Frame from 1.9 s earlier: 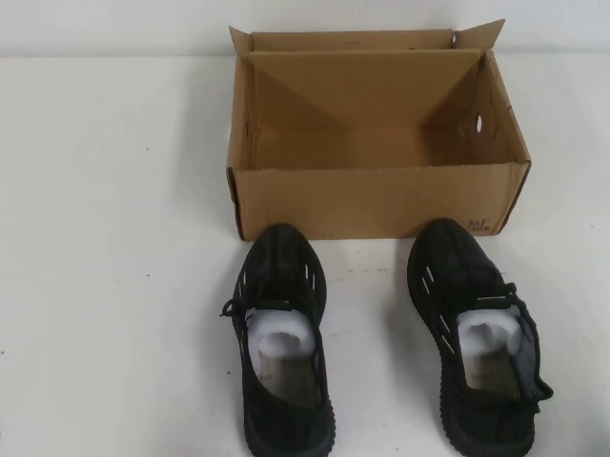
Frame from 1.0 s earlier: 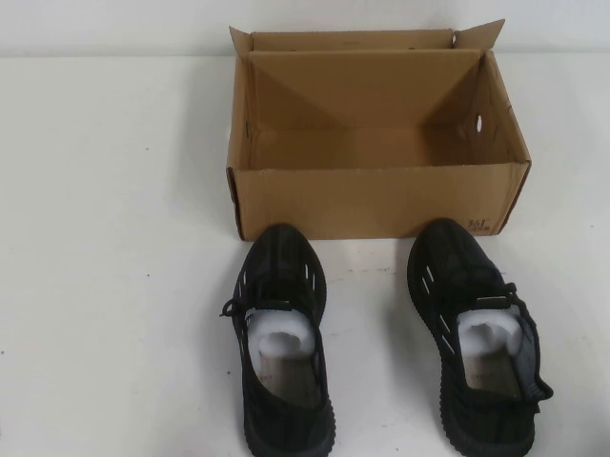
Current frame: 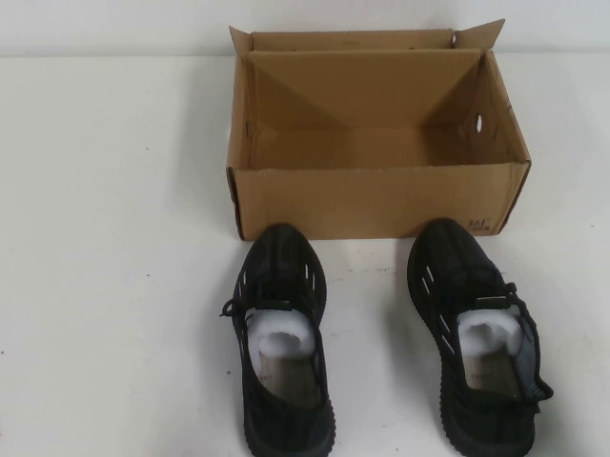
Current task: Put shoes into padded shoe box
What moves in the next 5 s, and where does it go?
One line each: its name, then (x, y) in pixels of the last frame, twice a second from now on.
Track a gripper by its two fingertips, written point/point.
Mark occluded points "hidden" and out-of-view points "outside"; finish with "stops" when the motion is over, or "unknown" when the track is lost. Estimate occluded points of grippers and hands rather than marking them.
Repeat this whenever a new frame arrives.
black sneaker with white stripes: (478, 338) (478, 338) (478, 338) (478, 338) (478, 338) (478, 338) (478, 338) (484, 344) (506, 335) (518, 270) (478, 183)
robot's right gripper: outside outside outside (497, 338)/(502, 309) (490, 306)/(492, 264) (482, 303)/(483, 266) (480, 296)/(481, 280) (493, 287)/(494, 287) (548, 249)/(548, 249) (588, 183)/(588, 183) (554, 10)/(555, 10)

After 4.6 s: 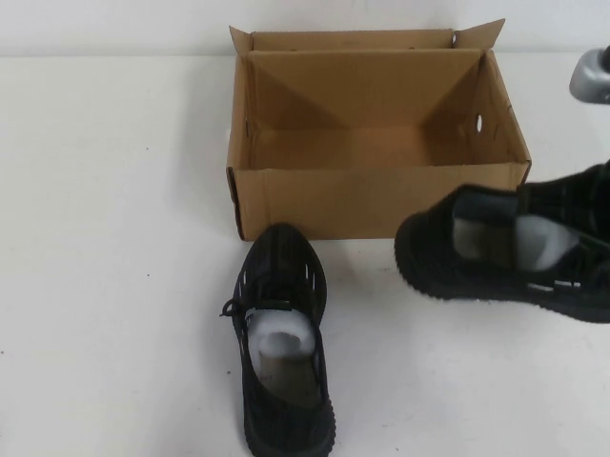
black sneaker with white stripes: (519, 254) (468, 165) (416, 76) (396, 77) (385, 80) (380, 86) (371, 92) (368, 95) (379, 103) (379, 106) (377, 110)
robot's right gripper: (582, 166)/(583, 166) outside outside outside outside outside outside outside outside outside (361, 3)/(362, 3)

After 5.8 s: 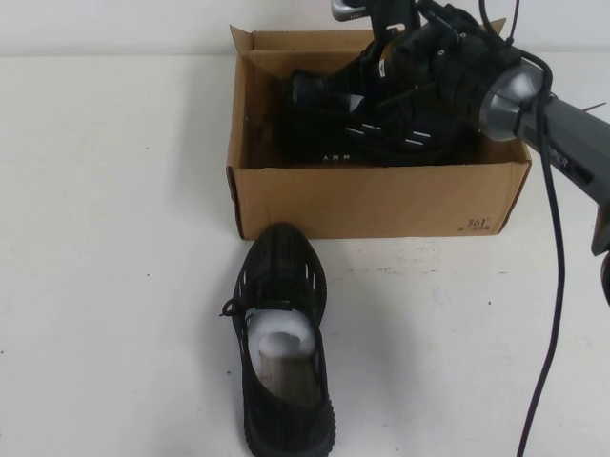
robot's right gripper: (370, 9)/(371, 9) (359, 11)/(383, 7) outside outside outside outside outside outside outside outside outside

